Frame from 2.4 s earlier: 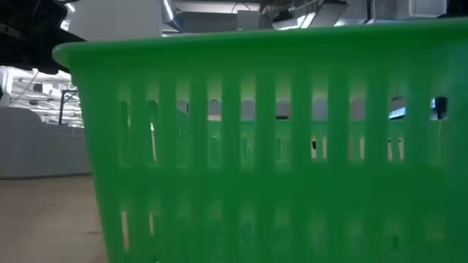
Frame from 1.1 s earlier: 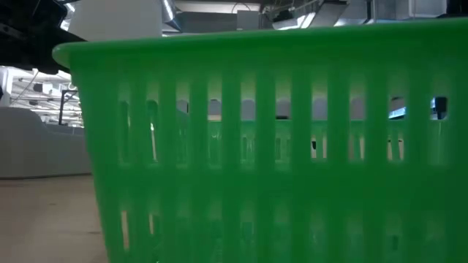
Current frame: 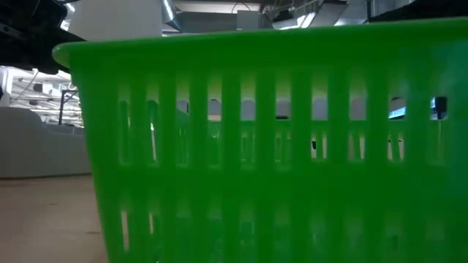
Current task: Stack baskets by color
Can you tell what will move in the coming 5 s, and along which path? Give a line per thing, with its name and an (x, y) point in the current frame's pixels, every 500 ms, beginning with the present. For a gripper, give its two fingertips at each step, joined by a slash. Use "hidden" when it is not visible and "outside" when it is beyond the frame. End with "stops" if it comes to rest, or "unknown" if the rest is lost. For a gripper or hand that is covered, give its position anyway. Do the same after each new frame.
white plastic basket: (380, 145) (380, 145) (380, 145) (380, 145) (380, 145) (380, 145) (380, 145) (381, 138) (328, 136) (316, 141) (314, 144)
left gripper: (91, 45)/(75, 75) (112, 37)/(82, 53) (128, 32)/(93, 41) (138, 28)/(101, 37) stops
right gripper: (367, 22)/(380, 35) (372, 31)/(391, 41) (378, 45)/(404, 51) (369, 78)/(403, 74) (351, 90)/(392, 87) (359, 108)/(391, 111) (356, 126)/(383, 127) (328, 120)/(346, 122) (352, 118)/(369, 118) (354, 123)/(370, 123) (351, 127)/(373, 127)

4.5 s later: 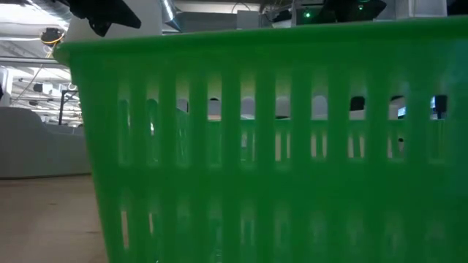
white plastic basket: (316, 141) (314, 144) (314, 144) (314, 144) (314, 144) (314, 144) (314, 144) (314, 144) (314, 144) (310, 132) (298, 102)
left gripper: (140, 26)/(102, 37) (140, 27)/(102, 38) (138, 28)/(99, 39) outside outside outside (241, 37)/(229, 35) (246, 71)/(236, 69) (251, 105)/(242, 104) (250, 114)/(241, 113) (238, 85)/(229, 84)
right gripper: (354, 123)/(370, 123) (351, 127)/(373, 127) (351, 122)/(375, 121) (323, 80)/(347, 77) (304, 19)/(317, 13) outside outside outside outside outside outside

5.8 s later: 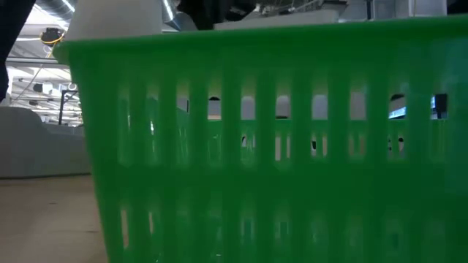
white plastic basket: (279, 54) (274, 49) (277, 37) (271, 33) (269, 28) (267, 23) (271, 22) (269, 22) (271, 24) (275, 27) (281, 33)
left gripper: (219, 39)/(209, 38) (218, 27)/(208, 26) (220, 9)/(211, 8) (214, 9)/(205, 8) outside outside outside outside outside outside outside

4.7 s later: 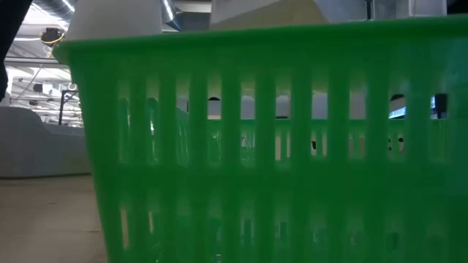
white plastic basket: (276, 28) (284, 36) (287, 39) (290, 40) (293, 52) (297, 79) (302, 106) (305, 126) (307, 134) (309, 142) (309, 142)
right gripper: outside outside outside outside outside outside outside (298, 106)/(308, 105) (302, 114)/(312, 113) (306, 123)/(315, 121) (306, 123)/(315, 121)

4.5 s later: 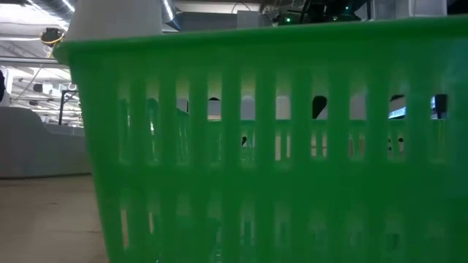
left gripper: outside outside outside outside outside outside (168, 23)/(162, 25) (178, 75)/(162, 76) (187, 113)/(166, 113) (187, 129)/(170, 129) (182, 134)/(173, 134)
right gripper: (306, 123)/(315, 121) (306, 123)/(315, 121) (304, 123)/(315, 121) (291, 95)/(310, 95) outside outside outside outside outside outside outside

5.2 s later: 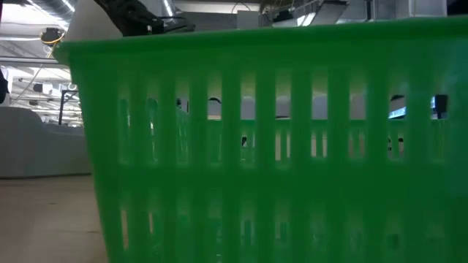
small white basket: hidden hidden hidden (273, 31) (284, 78) (284, 112) (277, 124) (272, 129) (269, 132) stops
left gripper: (180, 134)/(174, 134) (208, 97)/(197, 93) (236, 59)/(220, 52) (265, 22)/(243, 11) (281, 66)/(267, 64) (281, 91)/(269, 91) (275, 98)/(263, 98) (272, 97)/(257, 97) (272, 92)/(250, 92) (231, 33)/(221, 31) (167, 16)/(158, 22)

